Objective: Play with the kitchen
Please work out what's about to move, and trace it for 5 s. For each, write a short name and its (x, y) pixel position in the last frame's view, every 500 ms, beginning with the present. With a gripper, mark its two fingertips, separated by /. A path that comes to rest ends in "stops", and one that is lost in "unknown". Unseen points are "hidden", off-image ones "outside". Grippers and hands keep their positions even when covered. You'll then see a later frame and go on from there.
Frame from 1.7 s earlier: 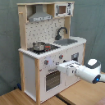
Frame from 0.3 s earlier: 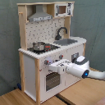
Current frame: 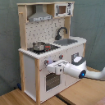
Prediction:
gripper: (47, 64)/(53, 61) (43, 64)/(49, 61) (45, 65)/(51, 63) (49, 66)/(56, 64) (54, 66)/(61, 64) (58, 65)/(64, 64) (59, 64)/(65, 64) (59, 65)/(65, 67) (59, 65)/(64, 68) (60, 66)/(64, 70) (60, 67)/(63, 72)

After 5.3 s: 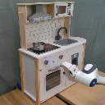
gripper: (60, 66)/(63, 72) (61, 64)/(62, 71) (61, 63)/(61, 71) (60, 63)/(60, 71) (57, 64)/(58, 72) (60, 65)/(60, 73) (62, 64)/(63, 71) (63, 61)/(65, 68) (64, 57)/(66, 64) (64, 54)/(66, 60) (64, 52)/(67, 57)

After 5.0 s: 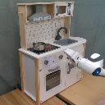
gripper: (64, 52)/(67, 57) (64, 49)/(68, 54) (65, 45)/(69, 49) (66, 41)/(71, 45) (65, 38)/(71, 41) (63, 32)/(69, 36) (60, 29)/(66, 34) (57, 27)/(62, 33) (53, 27)/(59, 33) (50, 28)/(56, 35) (48, 30)/(54, 38)

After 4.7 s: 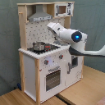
gripper: (49, 29)/(55, 36) (48, 31)/(53, 39) (47, 32)/(52, 40) (46, 32)/(51, 40) (46, 32)/(51, 41) (45, 33)/(50, 42) (45, 35)/(49, 43) (44, 36)/(49, 44) (46, 37)/(51, 44) (48, 38)/(53, 44) (47, 40)/(53, 45)

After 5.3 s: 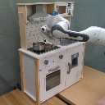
gripper: (45, 42)/(52, 46) (44, 43)/(51, 47) (43, 43)/(51, 46) (42, 45)/(51, 48) (44, 41)/(53, 43) (47, 39)/(56, 41) (50, 39)/(59, 41) (53, 40)/(62, 43) (54, 44)/(63, 46) (54, 45)/(63, 48) (55, 46)/(64, 49)

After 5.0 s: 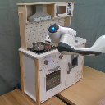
gripper: (55, 46)/(64, 49) (56, 47)/(65, 50) (57, 48)/(66, 51) (57, 48)/(67, 51) (58, 48)/(68, 51) (59, 50)/(69, 52) (60, 51)/(69, 54) (61, 52)/(70, 54) (61, 53)/(70, 55) (62, 55)/(70, 56) (63, 56)/(71, 57)

